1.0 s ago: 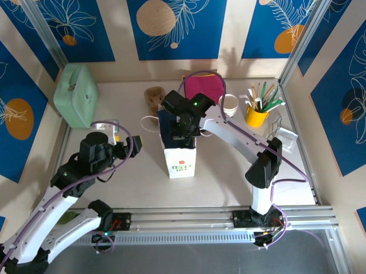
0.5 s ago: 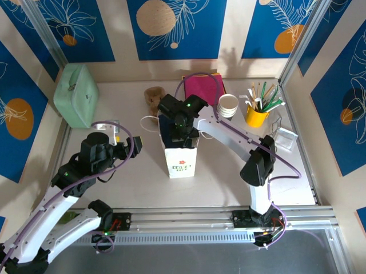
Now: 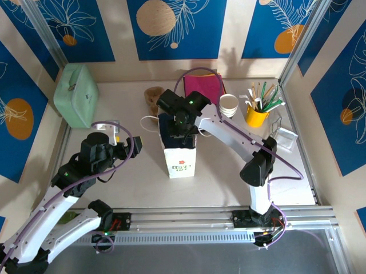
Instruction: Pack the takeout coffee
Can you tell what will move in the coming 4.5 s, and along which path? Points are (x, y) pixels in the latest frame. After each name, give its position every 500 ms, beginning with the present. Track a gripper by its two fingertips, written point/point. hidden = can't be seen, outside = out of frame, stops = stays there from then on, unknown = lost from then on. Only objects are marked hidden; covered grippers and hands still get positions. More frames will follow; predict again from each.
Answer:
robot's left gripper: (119, 137)/(138, 137) (118, 137)/(137, 137) (107, 134)/(131, 132) (89, 130)/(115, 128) (85, 135)/(109, 131) (87, 142)/(109, 138) (95, 141)/(115, 137) (102, 135)/(122, 133) (103, 132)/(123, 131) (103, 132)/(123, 130)
robot's right gripper: (178, 136)/(183, 135) (173, 127)/(181, 126) (172, 109)/(184, 107) (207, 98)/(222, 99) (247, 107)/(267, 112) (255, 115)/(277, 124) (247, 128)/(268, 134) (236, 130)/(257, 130) (231, 130)/(250, 129) (233, 127)/(252, 127)

